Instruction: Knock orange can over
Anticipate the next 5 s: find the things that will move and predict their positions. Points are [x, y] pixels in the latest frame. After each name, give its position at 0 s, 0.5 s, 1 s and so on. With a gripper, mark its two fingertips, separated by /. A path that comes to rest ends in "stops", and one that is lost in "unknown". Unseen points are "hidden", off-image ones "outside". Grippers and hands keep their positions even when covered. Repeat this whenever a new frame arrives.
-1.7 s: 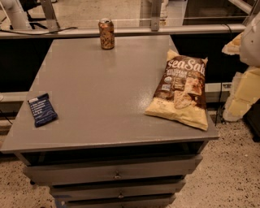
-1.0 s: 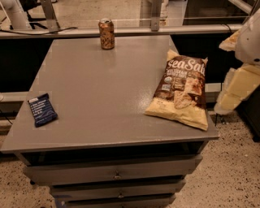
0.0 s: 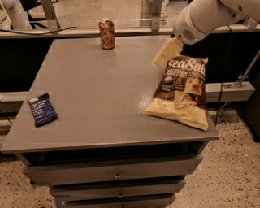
orange can: [107, 34] [107, 34] [107, 34] [107, 34] [107, 34] [107, 34] [107, 34] [107, 33] [107, 30] [108, 28] [108, 26]
robot gripper: [155, 65]/[175, 20] [151, 64]/[171, 21] [138, 58]/[158, 21] [120, 50]/[142, 22] [103, 41]/[125, 23] [96, 40]/[116, 23] [95, 40]/[111, 25] [96, 40]/[109, 28] [98, 36]/[108, 26] [100, 32]/[107, 25] [101, 32]/[107, 24]

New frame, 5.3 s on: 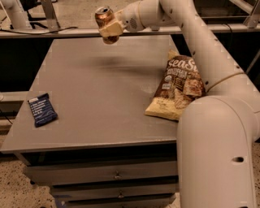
orange can: [107, 25] [106, 41] [109, 53] [110, 59] [107, 63] [104, 67] [99, 69] [95, 71] [89, 74] [89, 72] [88, 71]
robot gripper: [101, 32]/[107, 22] [103, 50]/[106, 38] [109, 62]/[108, 49] [113, 69]/[108, 56] [111, 73]/[105, 60] [108, 76]/[101, 63] [104, 79]/[95, 65] [103, 83]/[90, 63] [108, 89]/[79, 53] [112, 88]/[89, 51] [117, 86]/[98, 50]

